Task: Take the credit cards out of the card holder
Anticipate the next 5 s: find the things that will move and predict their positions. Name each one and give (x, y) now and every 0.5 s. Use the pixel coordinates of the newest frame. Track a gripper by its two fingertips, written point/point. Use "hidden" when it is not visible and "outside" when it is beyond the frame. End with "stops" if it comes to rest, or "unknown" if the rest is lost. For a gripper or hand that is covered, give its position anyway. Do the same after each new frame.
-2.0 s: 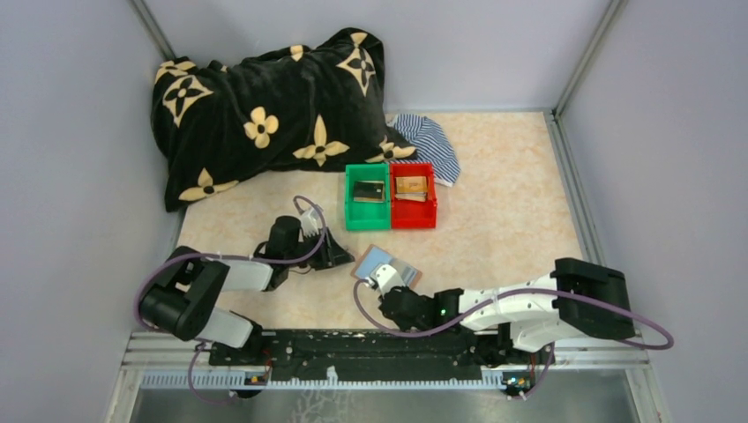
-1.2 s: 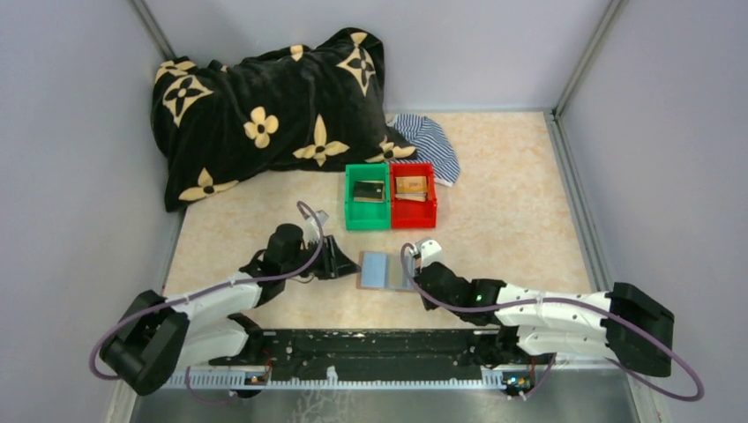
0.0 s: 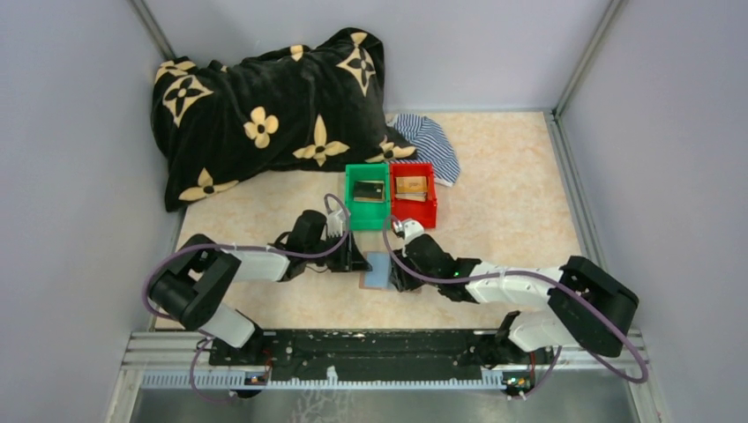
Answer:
gold card with black stripe: (402, 272) (404, 272) (403, 271) (398, 269) (393, 269) (395, 271) (393, 270) (392, 268) (392, 266) (391, 264) (386, 267)
robot's left gripper: (365, 268)/(371, 268) (366, 268)/(372, 267) (367, 268)/(373, 267) (367, 267)/(373, 267) (367, 267)/(373, 267) (350, 243)/(357, 244) (356, 255)/(362, 255) (359, 266)/(364, 266) stops
robot's right gripper: (391, 278)/(399, 273) (398, 272)/(406, 269) (408, 278)/(416, 275) (410, 273)/(410, 273) (406, 274)/(406, 274) (409, 269)/(409, 269) (405, 273)/(405, 273) (400, 272)/(400, 272) (401, 271)/(401, 271) (398, 260)/(398, 260) (398, 256)/(398, 256)

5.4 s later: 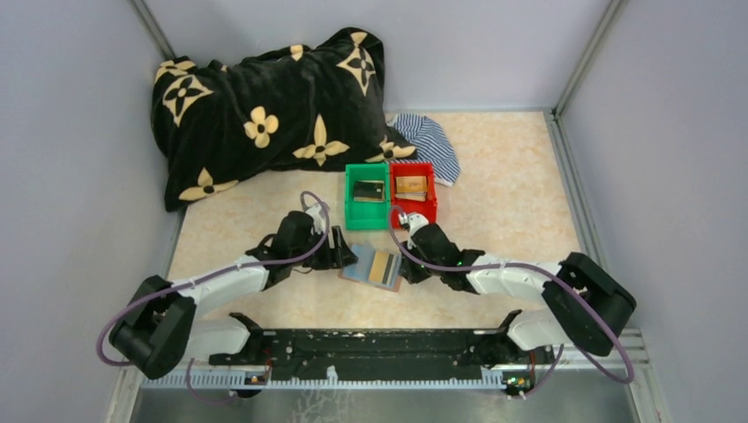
robot's left gripper: (340, 261)/(357, 259) (332, 247)/(350, 246) (365, 266)/(371, 267) (364, 271)/(371, 272) (368, 270)/(372, 270) (372, 274)/(372, 274) stops
robot's right gripper: (399, 272)/(399, 272) (399, 272)/(399, 272) (392, 262)/(392, 262) (385, 264)/(385, 264) (384, 265)/(384, 265) (382, 265)/(382, 265) (387, 265)/(387, 265) (401, 269)/(401, 269) (396, 266)/(396, 266) (399, 267)/(399, 267) (393, 264)/(393, 264)

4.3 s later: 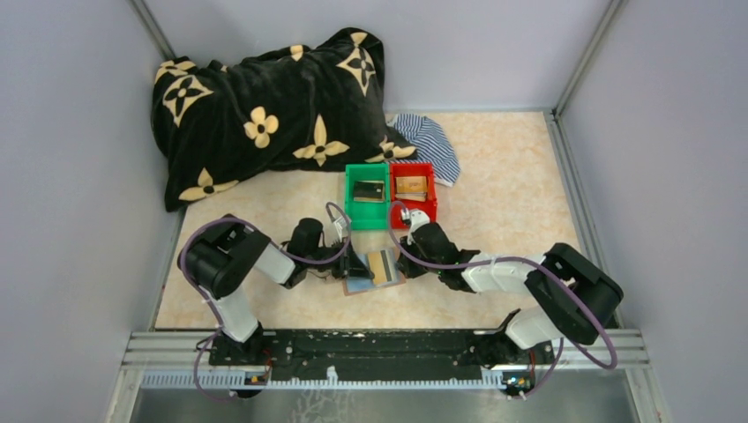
gold card with black stripe: (381, 266) (381, 268) (380, 269) (373, 270) (365, 271) (358, 272) (352, 268) (355, 256) (363, 245) (370, 240) (371, 245)
robot's left gripper: (374, 276)/(374, 276) (374, 276)/(374, 276) (374, 276)/(374, 276) (368, 275)/(368, 275) (361, 279)/(361, 279) (354, 283)/(354, 283) (347, 281)/(347, 281) (348, 269)/(348, 269) (358, 254)/(358, 254) stops
robot's right gripper: (396, 266)/(396, 266) (399, 264)/(399, 264) (390, 268)/(390, 268) (384, 265)/(384, 265) (380, 263)/(380, 263) (379, 263)/(379, 263) (378, 262)/(378, 262) (379, 261)/(379, 261) (392, 248)/(396, 246) (384, 240)/(395, 234) (380, 241)/(389, 234)

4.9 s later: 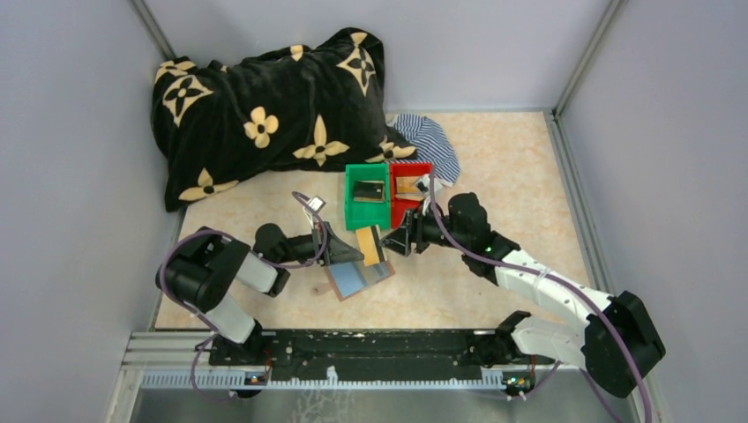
gold card with black stripe: (370, 245) (371, 244) (372, 244) (375, 243) (382, 219) (384, 174) hidden hidden hidden (369, 187) (369, 188)
robot's left gripper: (363, 255)/(363, 255) (363, 255)/(363, 255) (364, 254)/(364, 254) (367, 253)/(367, 253) (361, 258)/(360, 256) (354, 255)/(354, 256) (344, 247)/(353, 250) (345, 251)/(353, 252) stops
robot's right gripper: (380, 240)/(389, 234) (376, 239)/(385, 233) (376, 240)/(383, 235) (378, 238)/(378, 238) (390, 221)/(390, 221) (384, 173)/(384, 173) (373, 185)/(373, 185) (366, 191)/(366, 191) (367, 185)/(367, 185) (367, 187)/(367, 187) (365, 191)/(367, 187)

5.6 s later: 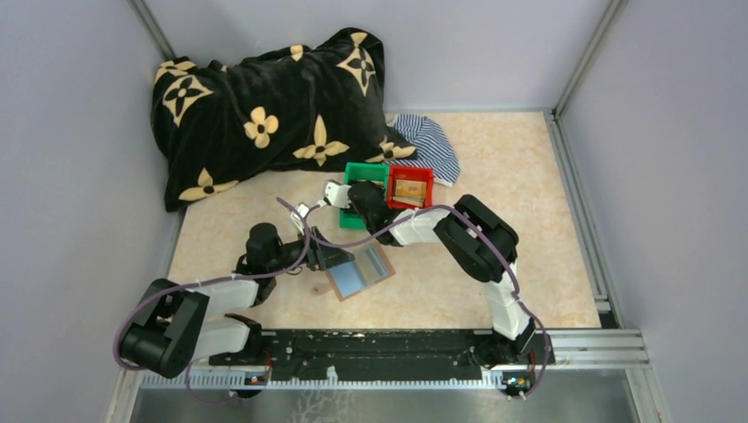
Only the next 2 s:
robot's right gripper: (365, 193)/(369, 184) (367, 191)/(371, 184) (387, 152)/(387, 152) (410, 199)/(418, 196) (417, 200)/(425, 198)

